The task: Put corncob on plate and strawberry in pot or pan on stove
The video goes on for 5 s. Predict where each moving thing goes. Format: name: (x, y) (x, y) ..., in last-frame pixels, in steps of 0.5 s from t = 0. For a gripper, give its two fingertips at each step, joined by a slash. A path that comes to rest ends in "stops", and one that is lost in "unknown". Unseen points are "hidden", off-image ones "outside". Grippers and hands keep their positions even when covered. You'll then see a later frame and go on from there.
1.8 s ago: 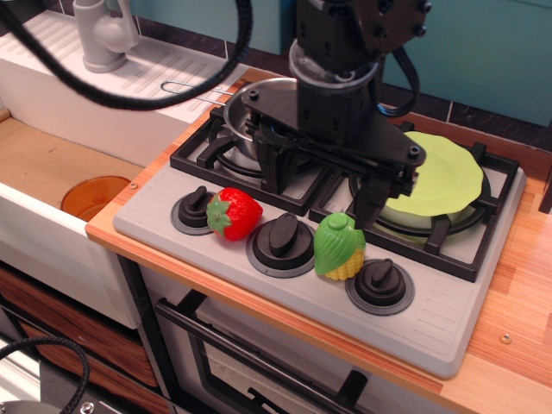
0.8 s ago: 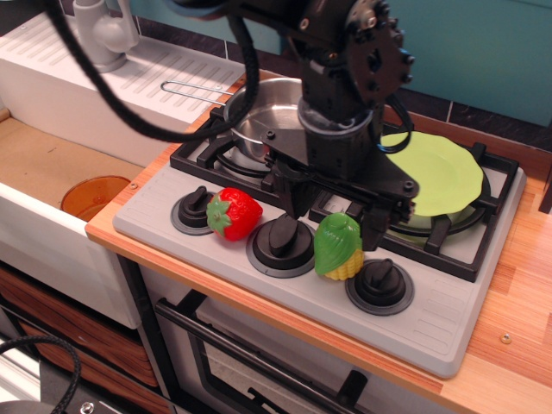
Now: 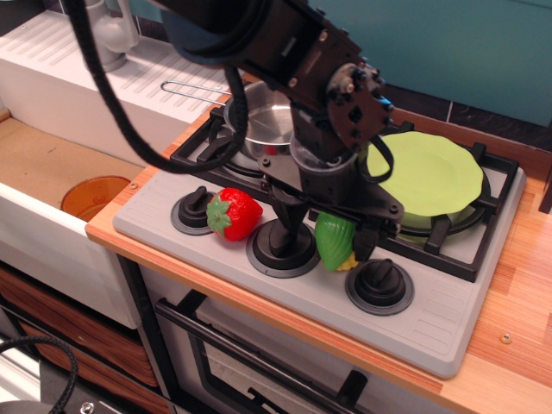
toy corncob with green husk: (336, 240) (340, 239) (337, 228) (342, 181) (388, 134) (403, 130) (416, 151) (423, 160) stops
black robot gripper: (292, 232)/(361, 260) (306, 246)/(367, 269) (301, 235)/(361, 258) (304, 188)/(368, 213) (351, 144)/(413, 164) (368, 139)/(427, 156) (375, 164)/(444, 184) (364, 160)/(442, 185) (335, 139)/(412, 169) (305, 120)/(380, 154) (276, 117)/(348, 153)

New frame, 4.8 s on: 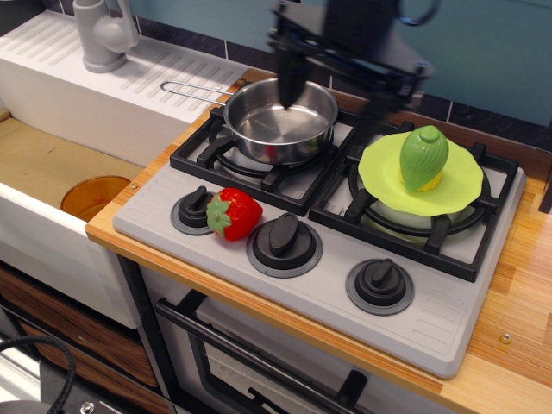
black robot gripper: (287, 108)/(361, 145) (258, 131)/(329, 165) (229, 155)/(297, 185) (207, 178)/(274, 207) (201, 193)/(267, 220) (207, 198)/(275, 219) (202, 208)/(273, 230) (192, 224)/(267, 250) (199, 216)/(265, 237) (200, 217)/(263, 237) (198, 224)/(261, 244)

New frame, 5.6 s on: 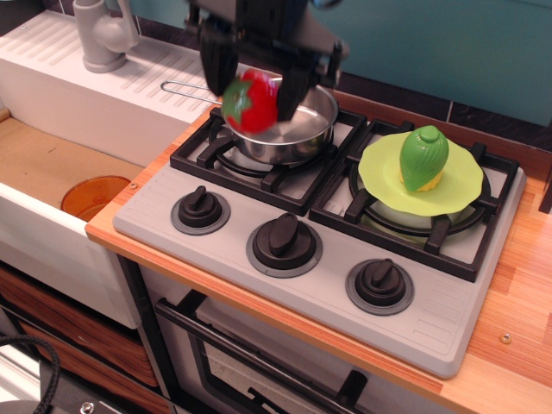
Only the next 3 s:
red toy strawberry: (251, 102) (267, 74) (274, 113) (277, 119) (286, 119) (283, 117) (280, 116)
black robot gripper: (217, 95)/(285, 121) (239, 65)/(298, 87) (254, 78)/(317, 102) (259, 94)/(326, 120) (296, 126)/(373, 153) (311, 140)/(389, 163) (321, 148)/(398, 170)

